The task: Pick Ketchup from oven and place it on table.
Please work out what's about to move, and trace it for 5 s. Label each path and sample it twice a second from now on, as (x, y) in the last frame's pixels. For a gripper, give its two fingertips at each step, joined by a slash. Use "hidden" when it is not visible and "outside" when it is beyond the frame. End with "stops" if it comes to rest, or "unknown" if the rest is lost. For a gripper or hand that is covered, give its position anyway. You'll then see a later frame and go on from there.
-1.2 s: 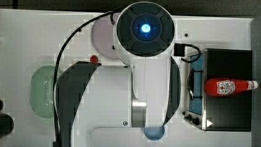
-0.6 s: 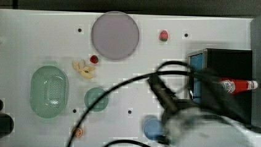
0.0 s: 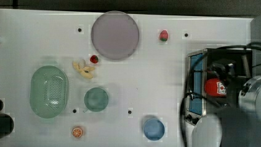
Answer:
red ketchup bottle: (229, 86) (229, 87) (230, 87) hidden hidden hidden hidden hidden (136, 63) (150, 76) (146, 83)
gripper: (225, 102)/(217, 73) (234, 106)/(230, 82) (231, 103)/(230, 82) (224, 102)/(224, 83) (224, 98)/(225, 83) (248, 92)/(246, 72) (211, 66)/(203, 44) (132, 71)/(118, 58) (131, 85)/(121, 74) (146, 89)/(139, 79) (141, 99)/(131, 87)

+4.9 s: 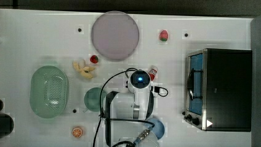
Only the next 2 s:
red ketchup bottle: (147, 84) (144, 79) (144, 79) hidden hidden
gripper: (142, 100)/(132, 88) (140, 92)/(128, 78) (146, 80)/(132, 61) (158, 72)/(138, 46) (146, 75)/(126, 51)

